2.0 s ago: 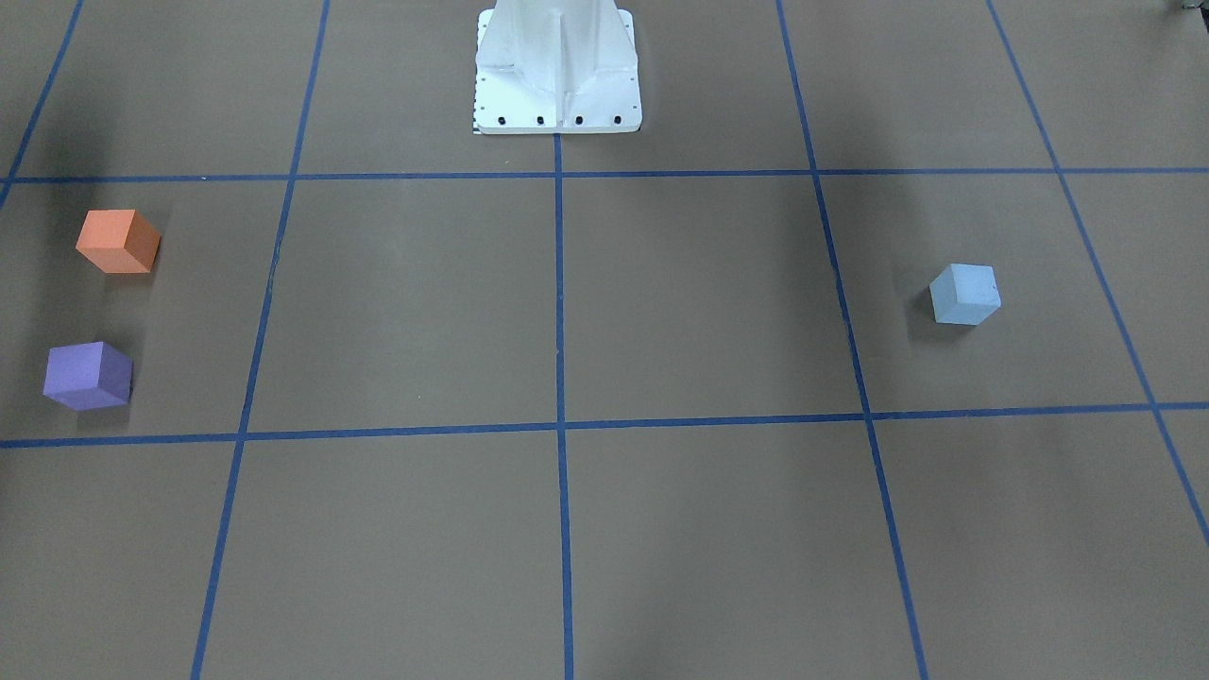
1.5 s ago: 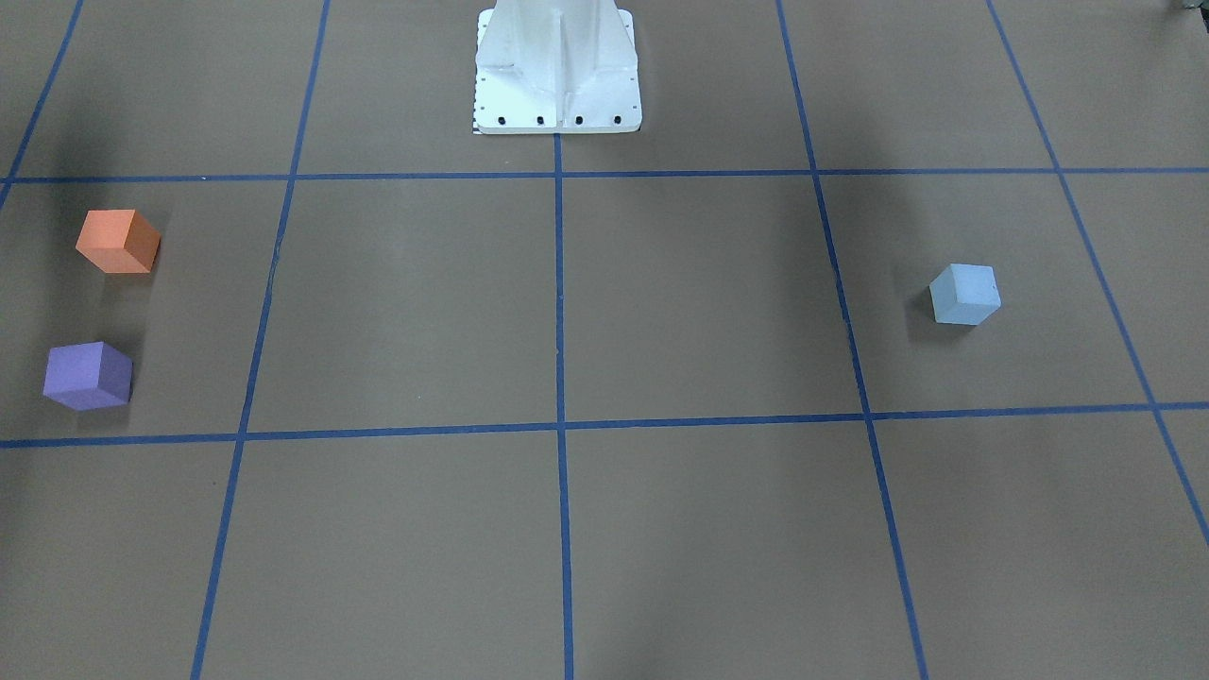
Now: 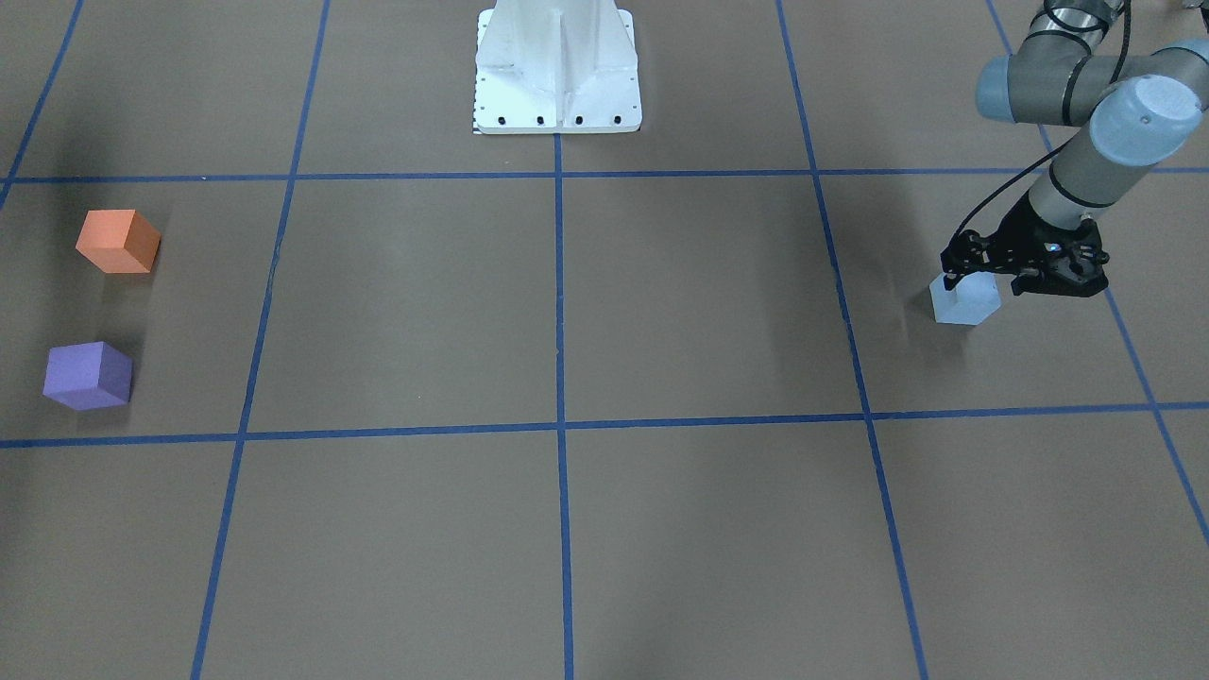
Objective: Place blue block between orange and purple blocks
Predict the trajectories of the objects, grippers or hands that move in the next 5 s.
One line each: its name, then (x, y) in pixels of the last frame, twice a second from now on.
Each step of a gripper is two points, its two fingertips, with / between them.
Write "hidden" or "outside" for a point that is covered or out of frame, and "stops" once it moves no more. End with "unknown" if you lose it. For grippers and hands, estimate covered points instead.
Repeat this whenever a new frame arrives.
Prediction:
light blue block: (963, 295) (969, 298) (883, 301) (789, 304) (702, 306) (639, 305) (576, 304) (562, 303) stops
robot's left gripper: (1015, 291)/(951, 287) (1002, 298)/(945, 294) (956, 297)/(922, 293) (840, 312)/(804, 312) (660, 311)/(623, 314) (584, 307)/(547, 312) (592, 302)/(529, 307) (695, 298)/(622, 295) (963, 296)/(884, 282) outside/(1164, 260) outside
robot's right gripper: outside outside outside outside outside outside outside outside (185, 280)/(102, 304) (409, 254)/(333, 271) (554, 249)/(483, 261)

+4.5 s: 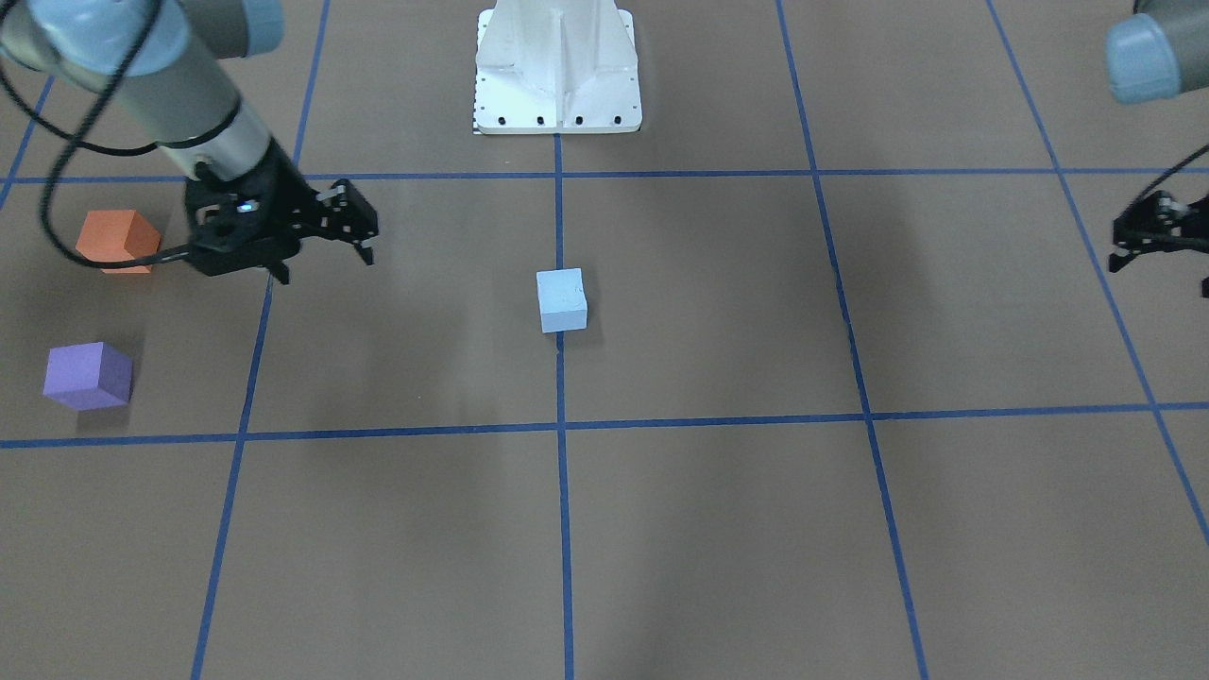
light blue block: (561, 300) (561, 300) (561, 300) (560, 301) (534, 308) (489, 313) (319, 308) (211, 301) (103, 295) (79, 296) (104, 301)
robot's left gripper: outside/(1145, 263) outside outside outside outside outside outside outside stops
robot's right gripper: (393, 257)/(316, 275) (547, 247)/(476, 259) (597, 280)/(533, 290) (590, 296)/(532, 304) (580, 302)/(541, 306) (518, 310)/(476, 315) (344, 295)/(295, 304) (148, 270)/(96, 278) (88, 274)/(42, 279) (124, 301)/(83, 303) (138, 301)/(96, 304)

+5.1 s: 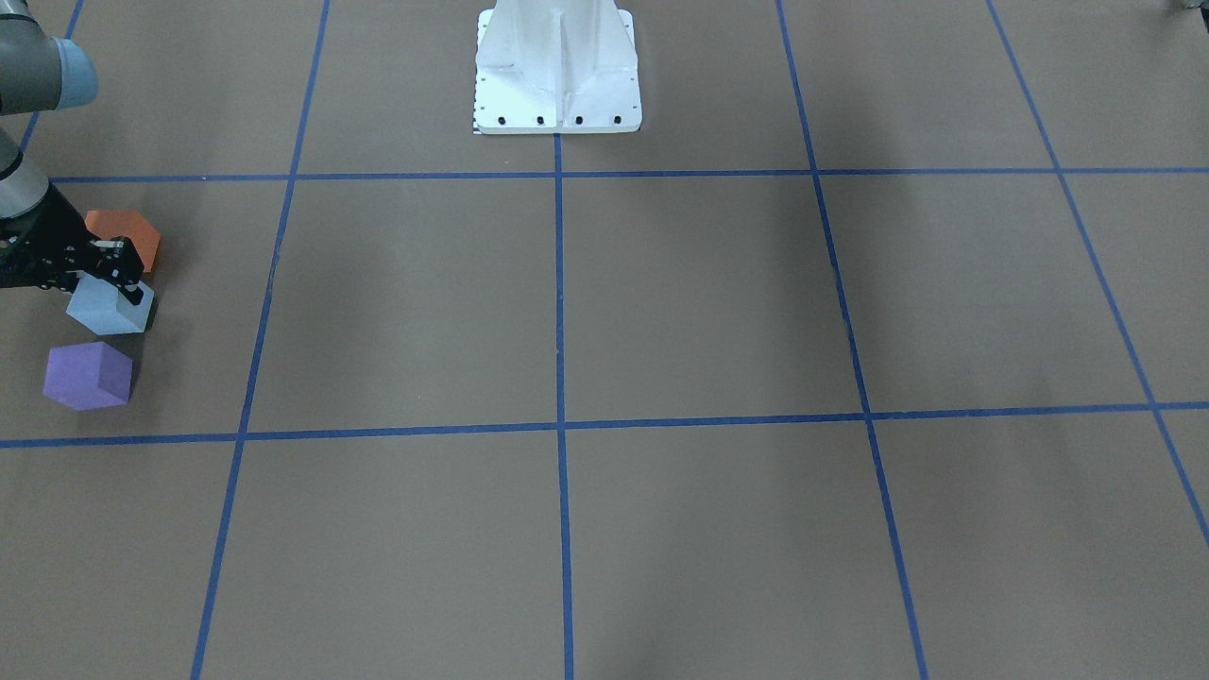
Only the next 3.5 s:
robot's right gripper: (137, 300)/(95, 304) (133, 296)/(77, 302) (42, 279)/outside outside outside stops

